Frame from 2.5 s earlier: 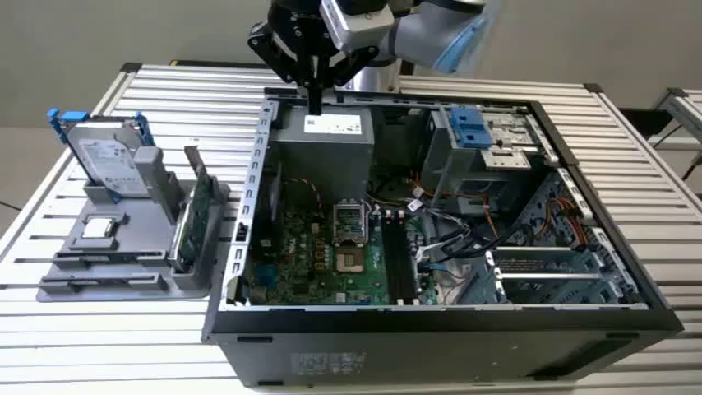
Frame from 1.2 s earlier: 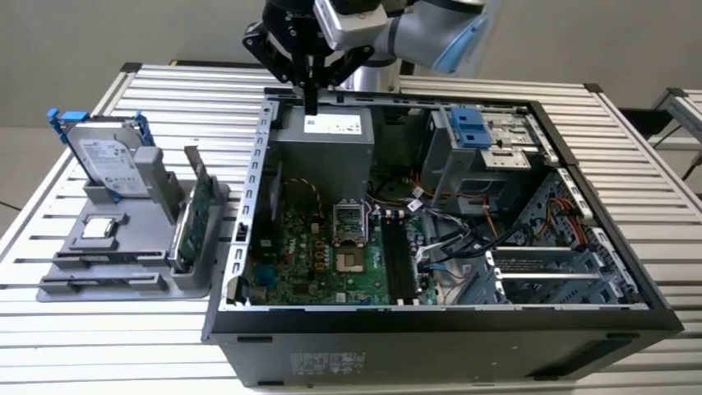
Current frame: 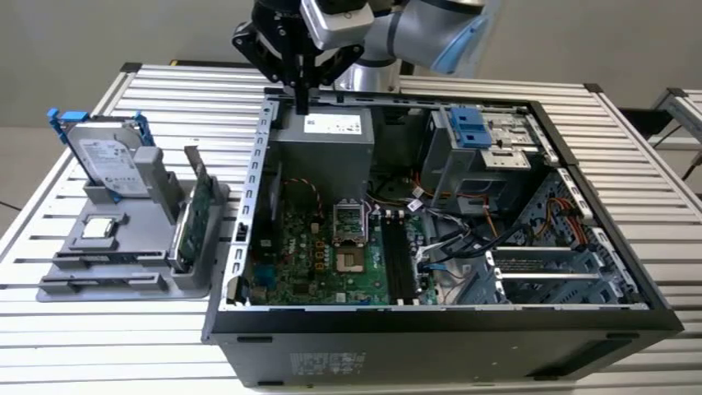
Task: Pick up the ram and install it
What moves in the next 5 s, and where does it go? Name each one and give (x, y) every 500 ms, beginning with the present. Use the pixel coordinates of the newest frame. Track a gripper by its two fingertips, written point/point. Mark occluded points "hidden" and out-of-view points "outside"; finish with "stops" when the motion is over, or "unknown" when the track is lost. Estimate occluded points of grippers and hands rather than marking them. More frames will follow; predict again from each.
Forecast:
gripper: (303, 109)/(303, 109) (300, 109)/(300, 109) (297, 109)/(297, 109) (294, 109)/(294, 109) (293, 109)/(293, 109) (291, 109)/(291, 109) (289, 109)/(289, 109) (286, 109)/(286, 109) (283, 109)/(283, 109) stops

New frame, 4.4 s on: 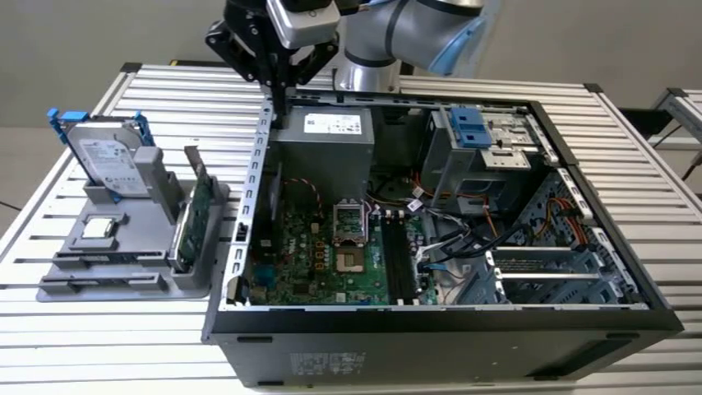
gripper: (281, 109)/(281, 109) (279, 109)/(279, 109) (276, 108)/(276, 108) (273, 108)/(273, 108) (269, 108)/(269, 108) (265, 108)/(265, 108) (262, 108)/(262, 108) (258, 108)/(258, 108) (254, 108)/(254, 108) (249, 108)/(249, 108) (245, 107)/(245, 107)

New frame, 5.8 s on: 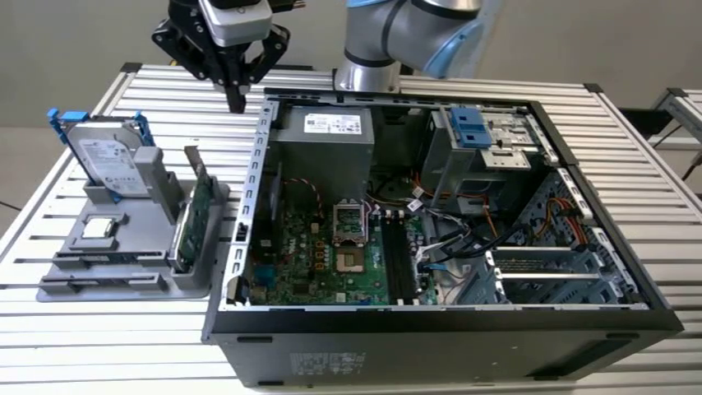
gripper: (238, 107)/(238, 107) (234, 107)/(234, 107) (231, 107)/(231, 107) (226, 107)/(226, 107) (222, 107)/(222, 107) (217, 106)/(217, 106) (213, 106)/(213, 106) (208, 106)/(208, 106) (204, 106)/(204, 106) (200, 106)/(200, 106) (195, 106)/(195, 106)

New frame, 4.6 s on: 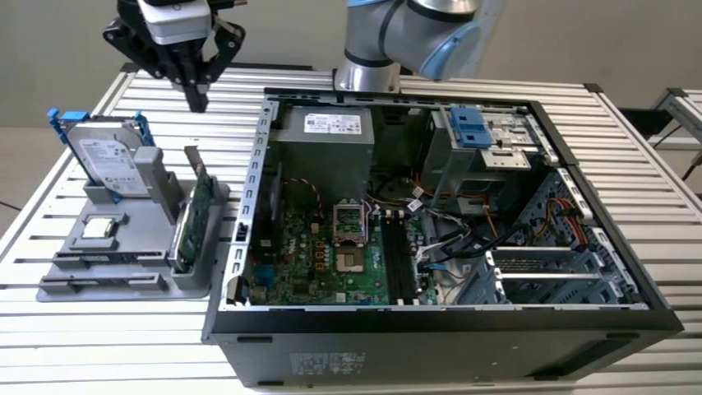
gripper: (199, 106)/(199, 106) (194, 106)/(194, 106) (189, 105)/(189, 105) (183, 105)/(183, 105) (177, 105)/(177, 105) (172, 105)/(172, 105) (168, 105)/(168, 105) (164, 105)/(164, 105) (160, 104)/(160, 104) (156, 104)/(156, 104) (151, 104)/(151, 104)

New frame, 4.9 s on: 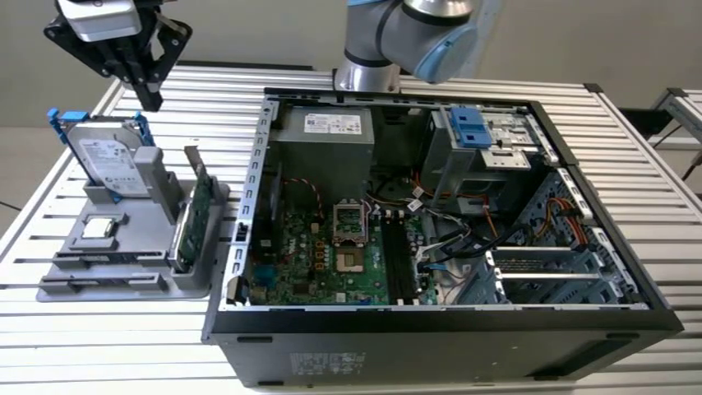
gripper: (152, 104)/(152, 104) (147, 104)/(147, 104) (142, 104)/(142, 104) (137, 104)/(137, 104) (132, 104)/(132, 104) (127, 103)/(127, 103) (121, 103)/(121, 103) (115, 103)/(115, 103) (110, 103)/(110, 103) (104, 103)/(104, 103) (97, 102)/(97, 102)

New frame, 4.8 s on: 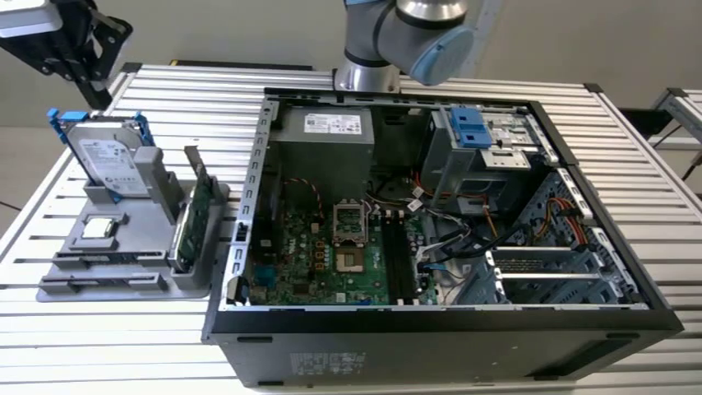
gripper: (100, 103)/(100, 103) (94, 102)/(94, 102) (87, 102)/(87, 102) (81, 102)/(81, 102) (76, 102)/(76, 102) (72, 102)/(72, 102) (72, 101)/(72, 101) (71, 103)/(71, 103) (69, 105)/(69, 105) (67, 108)/(67, 108) (64, 112)/(64, 112)

